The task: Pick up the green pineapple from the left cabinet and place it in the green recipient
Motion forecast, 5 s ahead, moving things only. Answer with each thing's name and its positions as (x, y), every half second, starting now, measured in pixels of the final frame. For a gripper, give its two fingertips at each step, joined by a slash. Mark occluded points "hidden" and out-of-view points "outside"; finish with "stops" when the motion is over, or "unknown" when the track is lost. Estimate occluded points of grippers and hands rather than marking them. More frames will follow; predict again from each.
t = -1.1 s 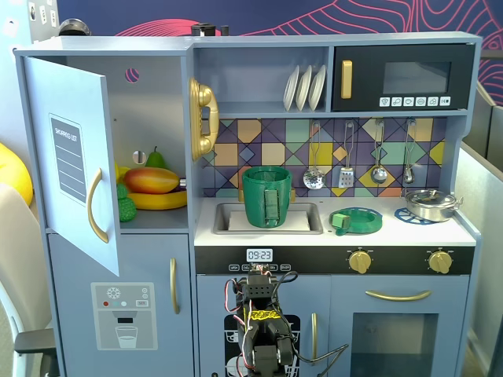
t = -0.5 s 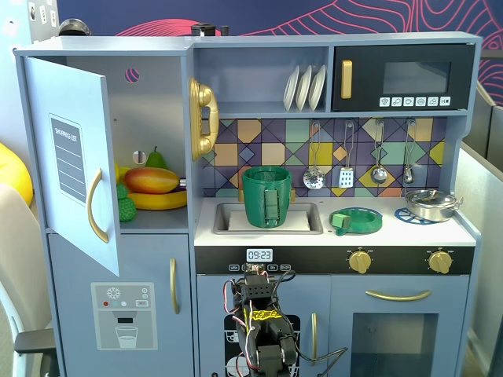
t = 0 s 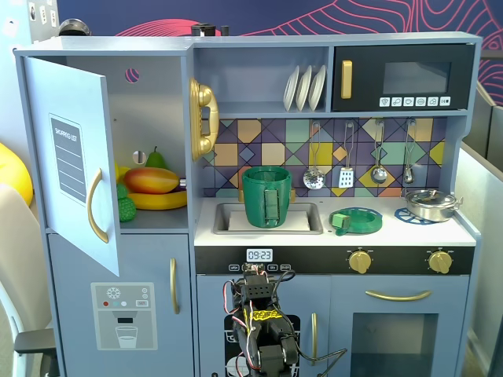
green toy pineapple: (123, 203) (123, 203) (123, 203) (123, 203) (123, 203) (123, 203) (123, 203) (121, 202) (122, 199) (137, 186) (186, 171)
gripper: (258, 344)/(247, 344) (239, 345)/(230, 349) (170, 265)/(148, 273) (152, 215)/(125, 223) (152, 198)/(118, 211) (145, 195)/(108, 208) (138, 193)/(99, 205) (128, 193)/(90, 205) (118, 194)/(111, 197) (134, 175)/(127, 179) (190, 152)/(181, 156)

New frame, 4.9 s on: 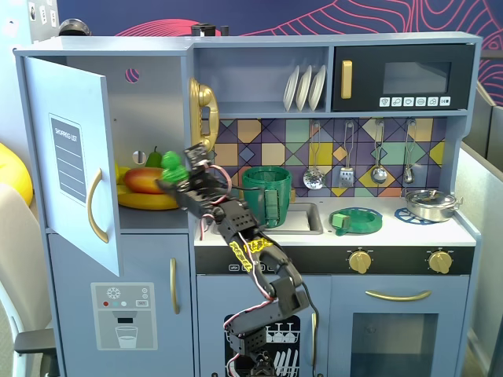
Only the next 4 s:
green toy pineapple: (174, 171) (235, 170) hidden hidden hidden hidden hidden hidden hidden
gripper: (173, 158)/(166, 162) (247, 143)/(238, 145) (270, 132)/(262, 133) (274, 135)/(266, 136) (278, 130)/(241, 129) (277, 137)/(238, 133) (261, 173)/(241, 174) (255, 248)/(255, 248) (259, 316)/(258, 316)

